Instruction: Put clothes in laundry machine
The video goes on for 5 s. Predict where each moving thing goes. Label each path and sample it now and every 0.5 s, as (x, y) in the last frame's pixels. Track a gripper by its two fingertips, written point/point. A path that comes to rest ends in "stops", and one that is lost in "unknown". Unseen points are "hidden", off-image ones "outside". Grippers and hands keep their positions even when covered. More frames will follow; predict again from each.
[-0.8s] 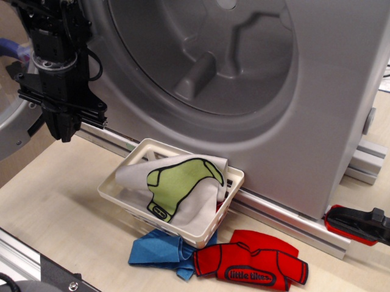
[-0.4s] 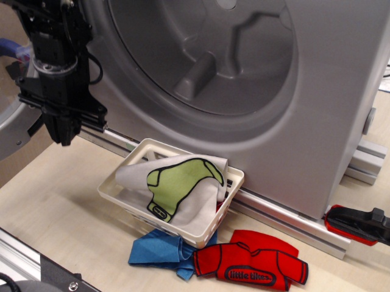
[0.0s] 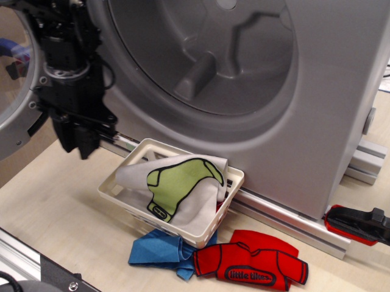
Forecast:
white cloth: (174, 192) (174, 192) (174, 192) (174, 193) (175, 196) (172, 169) (165, 120) (189, 93) (213, 67) (220, 69) (223, 79)
green felt sock: (180, 184) (180, 184) (180, 184) (180, 186) (181, 191) (178, 164) (171, 111) (195, 86) (218, 61) (224, 64) (229, 75)
black robot gripper: (68, 151)/(85, 158) (113, 143)/(139, 165) (135, 156)/(162, 180) (146, 168)/(176, 197) (157, 188)/(179, 211) (164, 171)/(173, 181) (160, 119)/(167, 125) (185, 93)/(192, 98) (210, 66)/(217, 72) (205, 64)/(224, 73) (193, 77)/(230, 87)

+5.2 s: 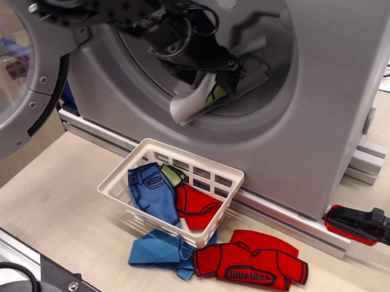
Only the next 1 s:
white cloth: (223, 84) (221, 108) (221, 108)
green felt sock: (230, 80) (232, 114) (232, 114)
black robot gripper: (189, 84)/(232, 93) (167, 91)/(212, 104) (141, 79)/(191, 89)

